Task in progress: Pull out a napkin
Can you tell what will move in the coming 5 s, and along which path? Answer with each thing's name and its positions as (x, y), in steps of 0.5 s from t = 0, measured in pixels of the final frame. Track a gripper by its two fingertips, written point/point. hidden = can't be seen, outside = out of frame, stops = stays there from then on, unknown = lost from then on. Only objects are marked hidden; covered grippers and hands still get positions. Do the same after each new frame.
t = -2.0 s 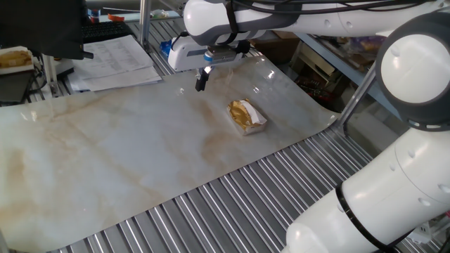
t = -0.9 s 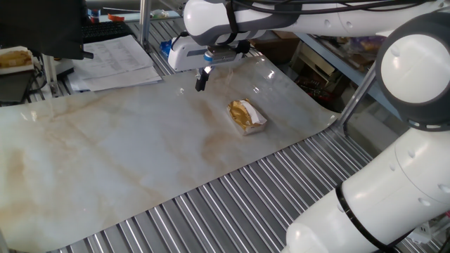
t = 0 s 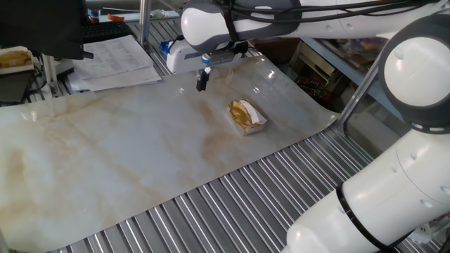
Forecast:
gripper: (201, 89)/(201, 89) (200, 89)/(200, 89) (201, 90)/(201, 90) (205, 93)/(205, 93) (211, 89)/(211, 89) (212, 89)/(212, 89) (211, 81)/(211, 81) (215, 70)/(215, 70) (220, 64)/(220, 64) (220, 62)/(220, 62) (221, 55)/(221, 55)

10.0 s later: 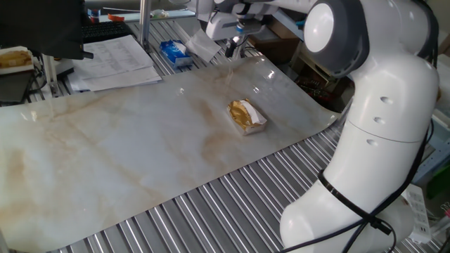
gripper: (228, 56)/(228, 56) (231, 58)/(231, 58) (237, 66)/(237, 66) (241, 72)/(241, 72) (247, 79)/(247, 79) (253, 86)/(253, 86) (258, 90)/(258, 90) (258, 94)/(258, 94) (257, 97)/(257, 97) (255, 101)/(255, 101) (254, 102)/(254, 102)

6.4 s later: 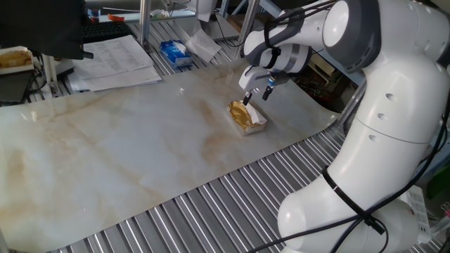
gripper: (254, 102)/(254, 102) (262, 101)/(245, 106) (261, 105)/(244, 110) (261, 105)/(244, 111) (260, 105)/(244, 111) (260, 105)/(244, 111) (260, 105)/(244, 111) (260, 105)/(244, 111) (252, 108)/(252, 108) (253, 107)/(253, 107) (254, 102)/(254, 102)

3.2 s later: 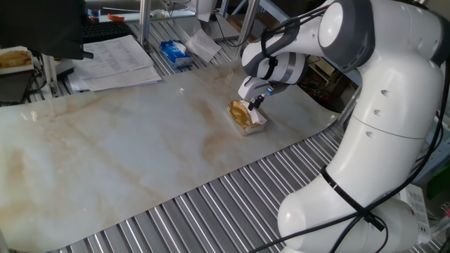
white napkin: (252, 112) (253, 112) (253, 111) (253, 111) (253, 108) (253, 105) (253, 103) (254, 99) (254, 96) stops
gripper: (260, 105)/(244, 111) (260, 105)/(244, 111) (252, 108)/(252, 108) (253, 107)/(253, 107) (254, 102)/(254, 102) (255, 100)/(255, 100) (255, 96)/(255, 96) (256, 91)/(256, 91) (257, 88)/(257, 88) (258, 84)/(258, 84) (258, 84)/(258, 84)

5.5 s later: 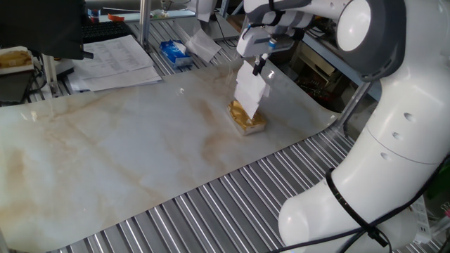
white napkin: (250, 89) (247, 87) (240, 90) (233, 93) (229, 97) (226, 99) (224, 99) (219, 106) (209, 127) (202, 132) (202, 132)
gripper: (256, 75)/(256, 75) (253, 72)/(253, 72) (245, 74)/(245, 74) (239, 77)/(239, 77) (233, 82)/(233, 82) (231, 84)/(231, 84) (229, 85)/(229, 85) (228, 86)/(228, 86) (228, 86)/(228, 86) (228, 86)/(228, 86) (239, 85)/(216, 88)

